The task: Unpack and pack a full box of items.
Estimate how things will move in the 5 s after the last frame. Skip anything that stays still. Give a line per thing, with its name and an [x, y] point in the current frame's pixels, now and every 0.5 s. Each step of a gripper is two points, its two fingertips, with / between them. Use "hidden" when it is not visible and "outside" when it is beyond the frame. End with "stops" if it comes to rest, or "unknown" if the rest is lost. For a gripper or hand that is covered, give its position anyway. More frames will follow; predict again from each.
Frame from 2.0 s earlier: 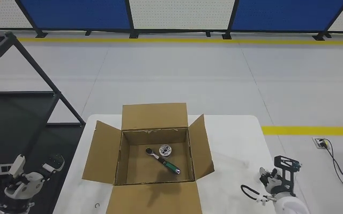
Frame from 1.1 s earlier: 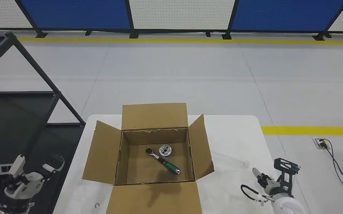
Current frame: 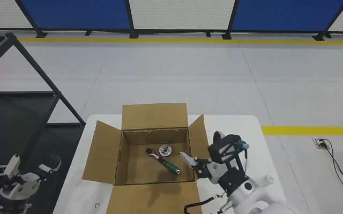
round silver metal part: [165, 151] [165, 151] [165, 151] hidden hidden hidden hidden hidden hidden [200, 143] [211, 148]
robot's left gripper: [57, 156]/[13, 157] [58, 161]/[12, 165] [60, 161]/[16, 164] [62, 164]/[17, 168] [62, 164]/[15, 168] [61, 163]/[14, 167] [61, 163]/[16, 167] [68, 164]/[24, 166] [76, 163]/[36, 164] [84, 163]/[47, 163] [93, 163]/[59, 162]
robot's right gripper: [179, 154]/[218, 134] [147, 162]/[182, 140] [142, 169]/[175, 145] [138, 159]/[166, 141] [149, 155]/[176, 143] [152, 155]/[178, 144] [159, 152]/[170, 147] [151, 149]/[161, 145] [149, 157]/[162, 149] [176, 151]/[193, 143] [216, 144]/[232, 145]

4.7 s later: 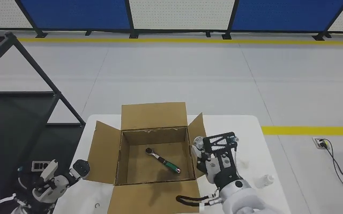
round silver metal part: [200, 143] [218, 152] [237, 160] [244, 174] [238, 181] [237, 183] [237, 183] [237, 183] hidden hidden hidden
robot's left gripper: [88, 163]/[53, 162] [94, 163]/[60, 162] [90, 164]/[56, 165] [96, 165]/[64, 164] [91, 164]/[58, 164] [91, 164]/[58, 164] [91, 164]/[58, 164] [85, 163]/[48, 164] [66, 162]/[23, 163] [71, 161]/[29, 161] [66, 164]/[21, 163]
robot's right gripper: [195, 145]/[211, 142] [220, 146]/[235, 148] [227, 152]/[242, 154] [237, 173]/[251, 176] [232, 180]/[245, 182] [230, 181]/[243, 184] [224, 178]/[254, 185] [227, 158]/[264, 163] [205, 150]/[242, 144] [189, 150]/[227, 133] [142, 156]/[170, 125]

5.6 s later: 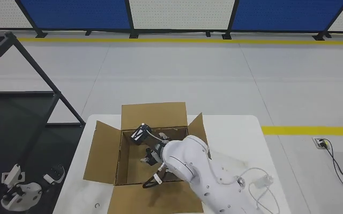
ratchet wrench with green handle: [163, 161] [163, 161] [163, 161] [163, 161] hidden hidden hidden hidden [160, 157] [156, 150] [153, 143]
robot's left gripper: [63, 167]/[14, 167] [66, 166]/[20, 165] [65, 167]/[19, 165] [66, 166]/[20, 164] [62, 166]/[14, 165] [62, 169]/[11, 169] [62, 169]/[12, 169] [61, 168]/[12, 168] [66, 168]/[17, 168] [70, 168]/[23, 167] [72, 168]/[26, 167]
robot's right gripper: [141, 162]/[165, 136] [143, 166]/[164, 140] [152, 165]/[168, 145] [156, 164]/[165, 153] [157, 165]/[165, 154] [157, 165]/[164, 156] [158, 167]/[165, 159] [160, 164]/[161, 163] [151, 152]/[152, 152] [142, 140]/[143, 139] [149, 142]/[149, 141]

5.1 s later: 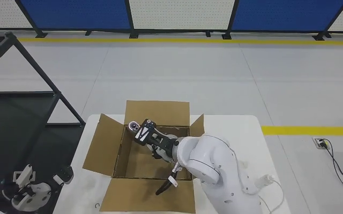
ratchet wrench with green handle: [153, 141] [158, 136] [179, 144] [211, 162] [243, 179] [264, 187] [277, 187] [275, 188] [253, 190] [238, 193] [227, 192]
robot's left gripper: [72, 168]/[26, 167] [72, 171]/[27, 170] [80, 171]/[39, 167] [85, 167]/[46, 162] [87, 165]/[49, 159] [83, 165]/[44, 160] [81, 165]/[42, 159] [82, 165]/[42, 159] [80, 167]/[40, 161] stops
robot's right gripper: [150, 143]/[151, 142] [149, 142]/[150, 141] [191, 130]/[192, 129] [237, 143]/[238, 142] [252, 179]/[253, 179] [252, 183]/[253, 182] [268, 180]/[270, 180] [270, 182]/[271, 182] [249, 190]/[250, 189] [238, 192]/[239, 192] [223, 189]/[224, 189]

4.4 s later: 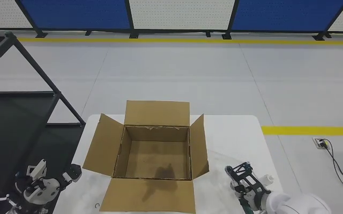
ratchet wrench with green handle: [240, 193] [229, 192] [225, 193] stops
robot's left gripper: [81, 167]/[41, 161] [80, 167]/[40, 161] [78, 166]/[37, 160] [78, 167]/[39, 160] [81, 167]/[43, 161] [82, 168]/[44, 162] [82, 170]/[47, 163] [79, 168]/[40, 162] [78, 173]/[38, 169] stops
robot's right gripper: [238, 192]/[239, 192] [225, 190]/[225, 189] [222, 191]/[223, 191] [220, 193]/[225, 190] [215, 196]/[228, 188] [220, 190]/[242, 174] [222, 191]/[252, 170] [222, 187]/[251, 161] [218, 210]/[243, 179] [210, 207]/[230, 186] [213, 198]/[226, 186]

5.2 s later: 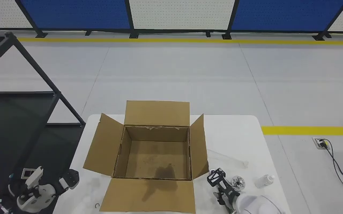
ratchet wrench with green handle: [223, 193] [223, 193] [223, 193] [226, 192] [232, 190] [244, 177] [229, 161] [221, 160] [180, 154] [165, 145] [164, 146]
robot's left gripper: [78, 173]/[38, 169] [78, 173]/[38, 169] [78, 173]/[38, 169] [78, 173]/[38, 169] [78, 173]/[38, 169] [78, 173]/[38, 169] [78, 173]/[38, 169] [79, 172]/[38, 167] [66, 171]/[21, 168] [64, 174]/[17, 172] [66, 172]/[21, 168]
robot's right gripper: [213, 195]/[227, 184] [215, 192]/[226, 184] [215, 194]/[225, 186] [219, 189]/[221, 188] [227, 181]/[229, 180] [239, 169]/[241, 168] [223, 154]/[226, 153] [219, 155]/[221, 154] [175, 149]/[177, 147] [159, 139]/[161, 137] [159, 141]/[160, 139]

